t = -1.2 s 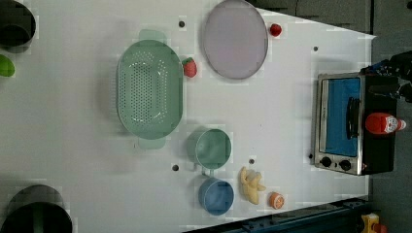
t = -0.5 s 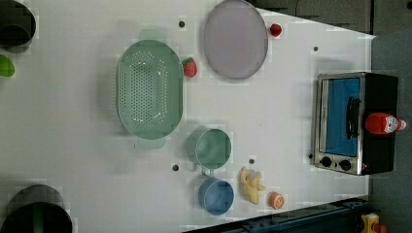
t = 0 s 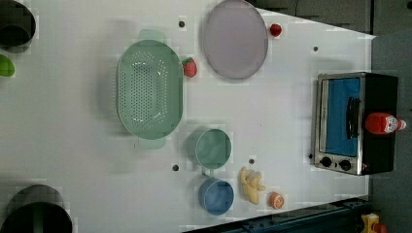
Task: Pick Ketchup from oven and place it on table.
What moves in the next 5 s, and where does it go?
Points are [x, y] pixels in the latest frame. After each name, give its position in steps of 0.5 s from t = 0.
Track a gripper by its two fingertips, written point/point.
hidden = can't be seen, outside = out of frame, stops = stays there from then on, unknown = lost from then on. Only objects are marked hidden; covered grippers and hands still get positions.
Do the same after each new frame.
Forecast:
red ketchup bottle: [384, 124] [384, 124] [383, 124] [386, 120] [399, 106] [409, 92] [354, 98] [302, 105] [274, 120] stops
black robot gripper: outside [406, 111]/[405, 137] [396, 111]/[394, 136] [386, 112]/[383, 136] outside outside outside [288, 105]/[308, 122] [259, 118]/[277, 133] [278, 93]/[294, 114] [332, 59]/[349, 88]

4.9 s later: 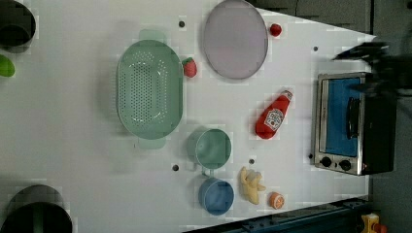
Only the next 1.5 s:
black robot gripper: [332, 59]/[349, 88] outside [375, 79]/[392, 110] [368, 75]/[385, 107]

